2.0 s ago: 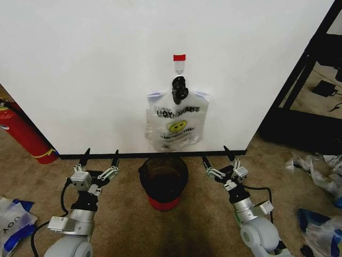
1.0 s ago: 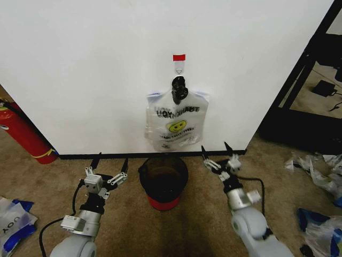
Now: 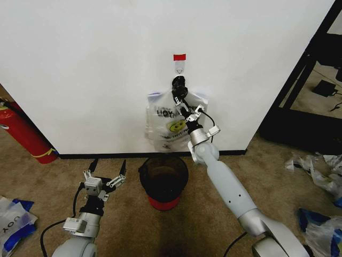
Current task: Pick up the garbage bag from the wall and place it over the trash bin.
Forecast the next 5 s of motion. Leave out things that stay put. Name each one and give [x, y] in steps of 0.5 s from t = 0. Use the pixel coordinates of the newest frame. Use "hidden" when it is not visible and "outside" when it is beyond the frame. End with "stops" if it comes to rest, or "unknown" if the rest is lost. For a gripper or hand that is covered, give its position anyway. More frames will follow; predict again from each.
translucent plastic bag with blue handles: [177, 120] [177, 118] [177, 119] [178, 120] [179, 121] [187, 125] [196, 137] [196, 137] [196, 137] [192, 135] [187, 133]
robot's right gripper: [181, 98] [181, 95] [184, 95] [184, 93] [189, 114] [201, 153] [212, 172] [219, 180] [217, 172] [205, 160] [227, 175]

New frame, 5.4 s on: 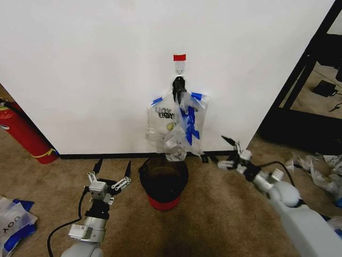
robot's left gripper: [114, 165] [112, 166] [110, 165] [110, 164] [107, 164] [109, 164] [109, 164] [134, 149] [143, 142] [162, 140] [174, 140]
robot's right gripper: [219, 147] [212, 129] [201, 133] [202, 132] [199, 132] [203, 129] [201, 129] [199, 126] [186, 130] [191, 135] [196, 130]

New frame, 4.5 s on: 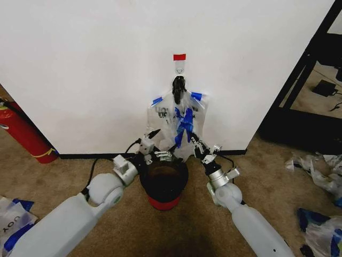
translucent plastic bag with blue handles: [180, 130] [183, 130] [186, 130] [188, 130] [188, 130] [189, 131] [189, 131] [188, 131] [186, 134] [181, 143] [176, 151]
robot's left gripper: [162, 140] [174, 140] [176, 142] [174, 140] [183, 139] [172, 139] [177, 140] [175, 138] [171, 134] [152, 129] [147, 155]
robot's right gripper: [191, 135] [196, 130] [200, 130] [202, 132] [204, 133] [205, 136] [204, 137] [205, 138] [207, 136] [212, 146] [210, 177]

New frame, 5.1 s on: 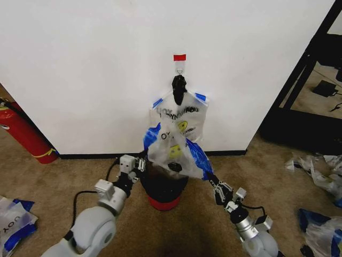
translucent plastic bag with blue handles: [175, 153] [171, 158] [167, 162] [165, 168] [167, 167] [168, 169] [167, 174] [167, 175] [164, 178] [163, 181] [164, 187]
robot's left gripper: [144, 153] [131, 145] [123, 139] [133, 168] [134, 174] [134, 181] [131, 188] [122, 195] [127, 198] [130, 200] [126, 199]
robot's right gripper: [211, 176] [213, 169] [206, 155] [197, 180] [196, 163] [200, 186] [206, 185] [211, 196] [200, 192] [200, 195] [205, 193]

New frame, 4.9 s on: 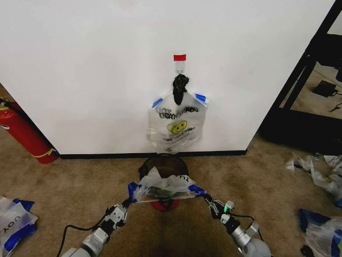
translucent plastic bag with blue handles: [165, 188] [163, 186] [166, 189] [167, 189] [168, 189] [168, 189] [169, 188] [170, 187] [171, 187] [172, 183] [172, 177]
robot's left gripper: [128, 202] [125, 200] [131, 199] [131, 207] [134, 194] [128, 194] [143, 193] [147, 196] [147, 190] [145, 185] [149, 170]
robot's right gripper: [206, 197] [204, 187] [210, 191] [225, 201] [209, 186] [203, 182] [185, 180] [187, 178] [191, 177] [190, 166] [187, 154]

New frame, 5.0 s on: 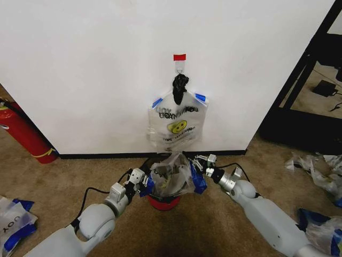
translucent plastic bag with blue handles: [172, 177] [172, 173] [167, 171] [165, 172] [164, 174] [164, 171] [164, 173] [164, 174] [164, 175] [163, 172] [162, 173]
robot's left gripper: [149, 170] [143, 163] [139, 158] [134, 161] [135, 167] [136, 162] [135, 169] [137, 174] [137, 173] [128, 179] [111, 181]
robot's right gripper: [187, 154] [188, 149] [183, 146] [180, 151] [183, 159] [180, 150] [179, 158] [184, 167] [185, 165] [197, 174] [199, 195]

